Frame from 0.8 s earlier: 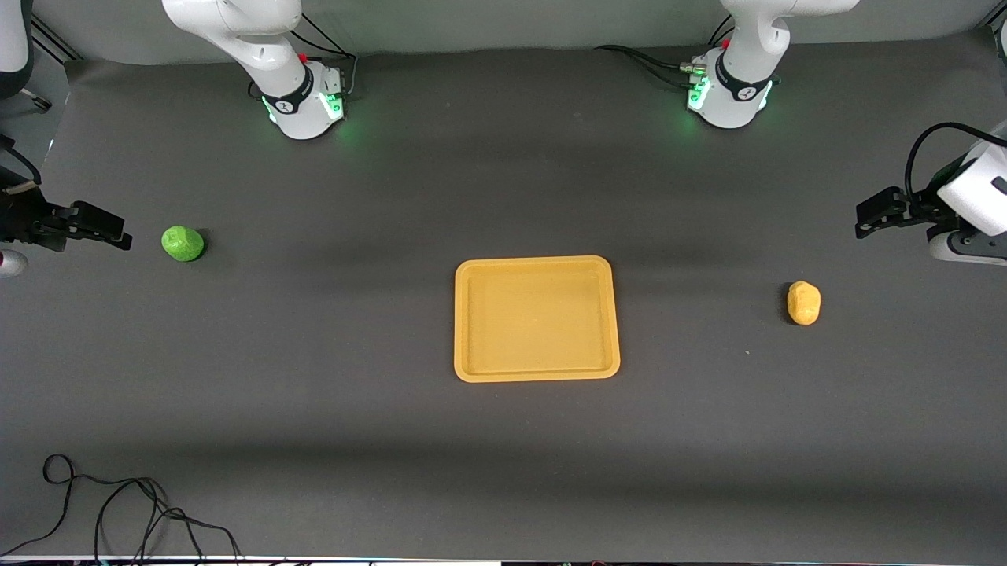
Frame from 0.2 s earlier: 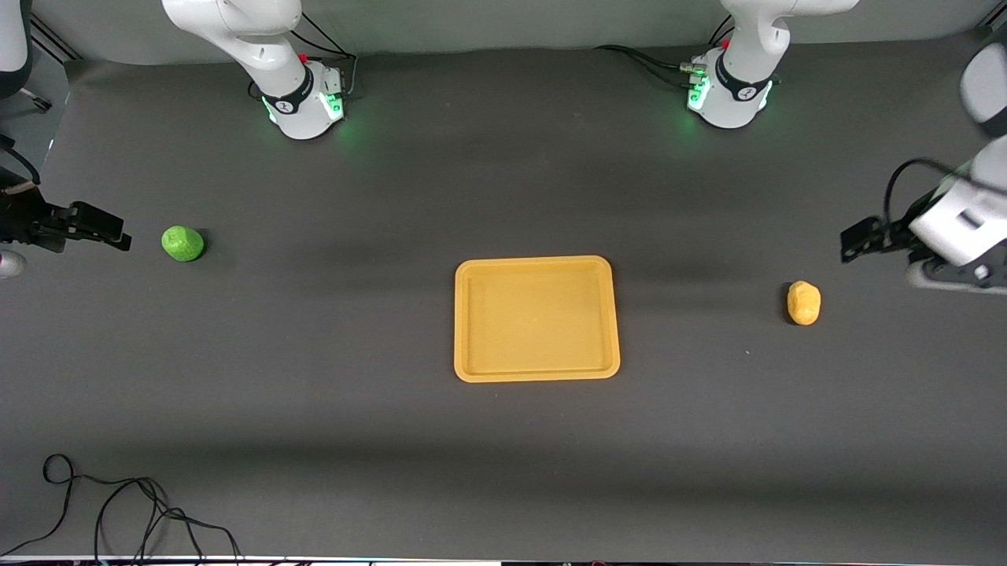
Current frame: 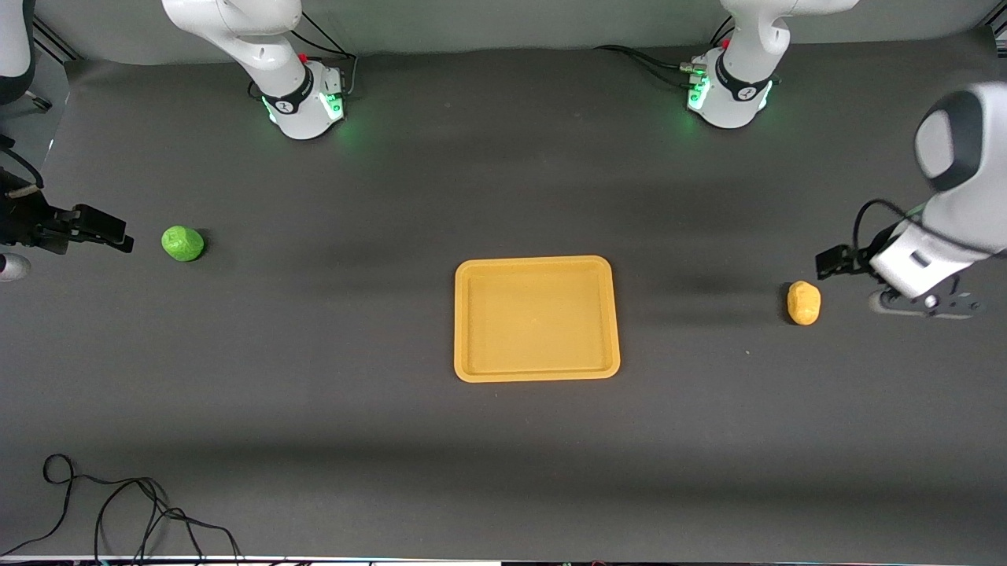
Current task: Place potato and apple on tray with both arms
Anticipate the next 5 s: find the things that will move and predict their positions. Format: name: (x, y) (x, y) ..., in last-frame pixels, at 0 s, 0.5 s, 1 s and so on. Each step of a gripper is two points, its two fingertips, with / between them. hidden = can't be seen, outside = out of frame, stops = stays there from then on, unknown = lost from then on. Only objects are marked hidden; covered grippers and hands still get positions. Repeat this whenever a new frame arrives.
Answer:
yellow potato: (804, 302) (804, 302) (802, 304) (783, 308) (632, 303) hidden hidden hidden hidden (599, 311) (599, 311)
green apple: (182, 244) (182, 244) (182, 244) (182, 244) (182, 244) (182, 244) (182, 244) (181, 244) (134, 254) (88, 263) (65, 288)
robot's left gripper: (823, 275)/(880, 278) (782, 298)/(827, 303) (786, 298)/(818, 303) (779, 304)/(807, 307) (612, 298)/(640, 299) (562, 305)/(587, 305) (570, 311)/(594, 311) (579, 309)/(605, 309) (572, 311)/(614, 312) (611, 319)/(659, 316) (765, 288)/(826, 290)
robot's right gripper: (68, 247)/(128, 246) (68, 248)/(128, 247) (17, 258)/(75, 256) (45, 202)/(91, 200) (73, 199)/(117, 197) (116, 226)/(155, 227) (145, 241)/(180, 241) (159, 244)/(192, 244) (163, 254)/(187, 253) (75, 269)/(106, 265) (47, 296)/(87, 290)

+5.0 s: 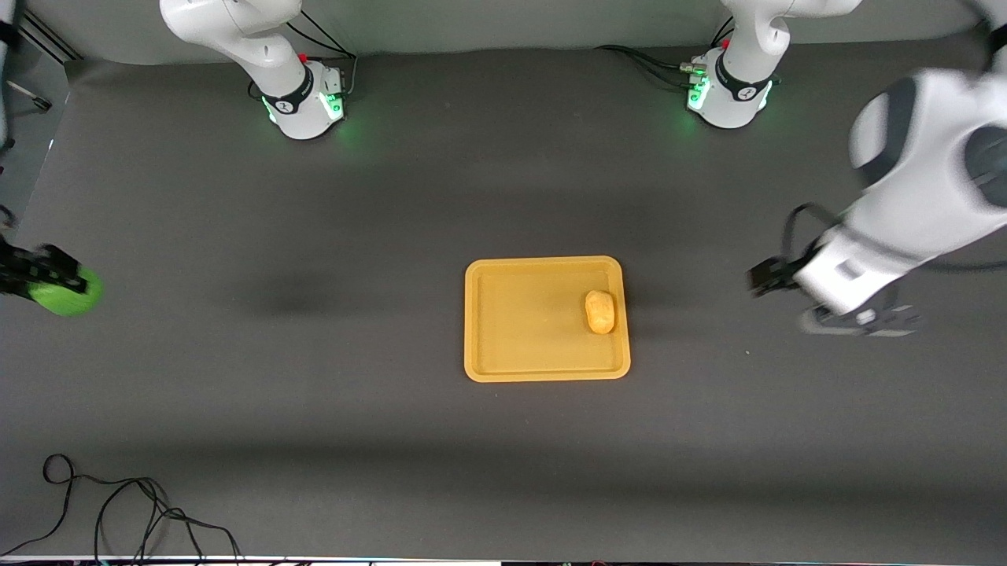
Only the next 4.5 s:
green apple: (65, 288) (263, 328) hidden hidden hidden (540, 321) stops
robot's left gripper: (765, 288)/(826, 290) (856, 239)/(922, 248) (875, 231)/(943, 240) (875, 232)/(941, 241) (873, 236)/(938, 244) stops
robot's right gripper: (47, 296)/(87, 290) (239, 333)/(279, 330) (460, 300)/(496, 303) (529, 290)/(561, 293) (527, 318)/(555, 320) (522, 316)/(567, 319) (451, 260)/(509, 266) (267, 272)/(330, 278) (125, 252)/(184, 256) (62, 248)/(120, 250)

